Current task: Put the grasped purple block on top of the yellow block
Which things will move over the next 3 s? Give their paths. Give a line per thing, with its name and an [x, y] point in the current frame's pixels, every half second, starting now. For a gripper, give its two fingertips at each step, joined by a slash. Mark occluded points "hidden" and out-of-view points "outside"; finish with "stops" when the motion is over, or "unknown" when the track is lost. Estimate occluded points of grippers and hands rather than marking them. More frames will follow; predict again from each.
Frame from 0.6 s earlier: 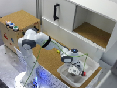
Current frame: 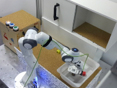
robot gripper: [73, 75]/[74, 73] [70, 69]/[71, 67] [67, 63]/[69, 61] [64, 58]/[66, 56] [60, 56]/[62, 53] [56, 53]/[58, 51] [53, 51]/[55, 49]

